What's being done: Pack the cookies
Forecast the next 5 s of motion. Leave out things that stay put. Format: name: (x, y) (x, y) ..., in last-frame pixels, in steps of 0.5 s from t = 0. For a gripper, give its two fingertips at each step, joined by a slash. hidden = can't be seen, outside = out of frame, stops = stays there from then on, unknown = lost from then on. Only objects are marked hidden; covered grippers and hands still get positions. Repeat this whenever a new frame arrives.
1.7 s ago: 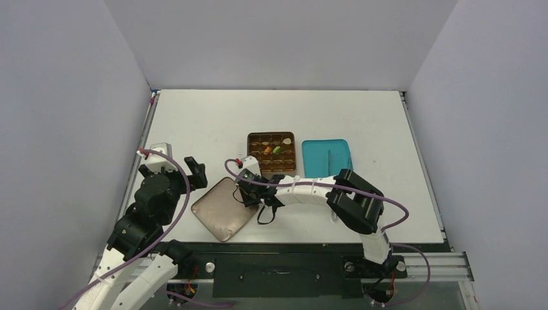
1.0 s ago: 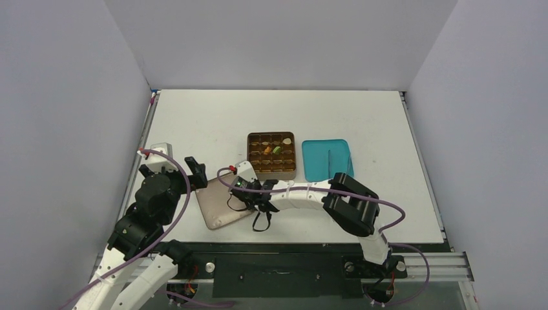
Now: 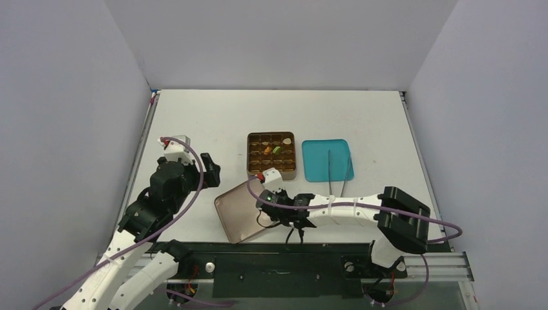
square bronze tin lid: (245, 210) (257, 204) (269, 194) (273, 187) (272, 184) (272, 182) (271, 183) (254, 173) (249, 163) (259, 153) (263, 159)
robot's left gripper: (192, 168)/(218, 166) (209, 175)/(233, 173) (217, 181)/(239, 179) (235, 192)/(252, 188) (251, 193)/(261, 187) (256, 191)/(259, 190) (256, 192)/(256, 191) (240, 184)/(241, 184) (229, 170)/(230, 171) (237, 169)/(238, 170) (245, 176)/(246, 176)
robot's right gripper: (272, 207)/(272, 207) (284, 205)/(284, 205) (298, 194)/(298, 194) (305, 190)/(305, 190) (304, 189)/(304, 189) (303, 189)/(303, 189) (302, 190)/(304, 190) (299, 179)/(312, 177) (293, 150)/(312, 150) (286, 134)/(302, 138) (277, 132)/(291, 139)

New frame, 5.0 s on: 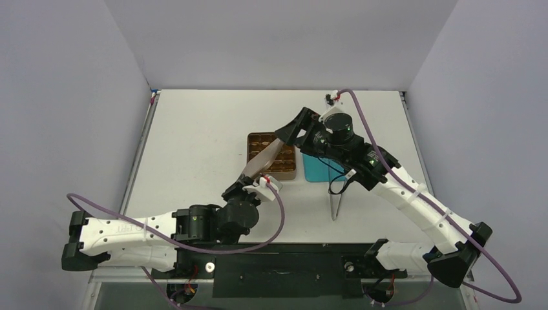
square bronze tin lid: (263, 159) (261, 169) (265, 168) (270, 165) (284, 161) (293, 162) (285, 146) (274, 140) (267, 141) stops
robot's left gripper: (245, 175)/(246, 176) (252, 178)/(253, 179) (256, 183)/(257, 183) (251, 181)/(265, 193) (252, 182)/(272, 203) (236, 167)/(260, 180) (220, 162)/(243, 161) (222, 160)/(240, 152) (230, 159)/(246, 150) (237, 156)/(252, 147) (240, 154)/(253, 146)
robot's right gripper: (276, 132)/(290, 140) (270, 143)/(282, 150) (274, 152)/(277, 153) (276, 152)/(277, 152) (289, 147)/(290, 148) (300, 149)/(300, 149) (294, 131)/(294, 132) (280, 125)/(281, 125) (273, 129)/(274, 129) (273, 126)/(273, 127) (274, 132)/(274, 133)

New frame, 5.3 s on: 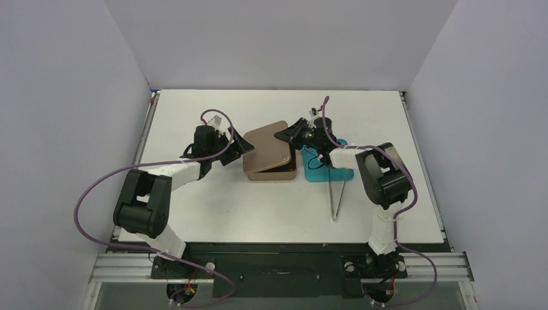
square bronze tin lid: (267, 147) (268, 148) (270, 149) (272, 150) (274, 150) (276, 150) (275, 150) (272, 150) (269, 158) (269, 167) (269, 170)
square cookie tin with compartments: (271, 155) (271, 155) (271, 155) (273, 156) (275, 156) (276, 156) (275, 156) (272, 156) (269, 163) (269, 172) (269, 175)
robot's left gripper: (242, 154)/(253, 147) (244, 156)/(255, 149) (246, 155)/(256, 148) (248, 153)/(258, 147) (250, 154)/(261, 148) (251, 155)/(262, 150) (246, 157)/(260, 152) (247, 163)/(260, 158) (246, 171)/(255, 168) (246, 186)/(256, 183) (240, 191)/(254, 188)
robot's right gripper: (275, 135)/(275, 135) (276, 134)/(277, 136) (279, 134)/(281, 138) (288, 136)/(290, 141) (295, 138)/(298, 142) (300, 144)/(304, 148) (293, 150)/(298, 154) (290, 152)/(295, 156) (287, 158)/(292, 161) (288, 170)/(293, 172) (293, 174)/(298, 176)

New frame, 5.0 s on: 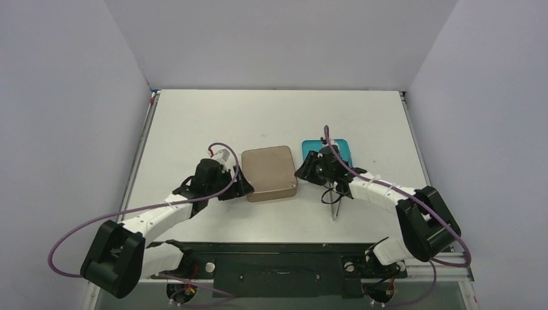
robot's left gripper: (240, 192)/(253, 189) (236, 193)/(250, 190) (234, 193)/(248, 191) (231, 193)/(246, 190) (218, 187)/(235, 184) (216, 190)/(233, 186) (218, 192)/(235, 188) (219, 190)/(237, 187) (219, 190)/(238, 186) (217, 184)/(238, 181) (210, 171)/(232, 170)
robot's right gripper: (295, 174)/(301, 176) (294, 165)/(294, 165) (287, 177)/(287, 177) (276, 175)/(276, 175) (251, 172)/(251, 172) (243, 185)/(243, 185) (259, 167)/(259, 167) (277, 149)/(277, 149) (278, 150)/(278, 150) (290, 155)/(291, 155) (307, 150)/(323, 152)

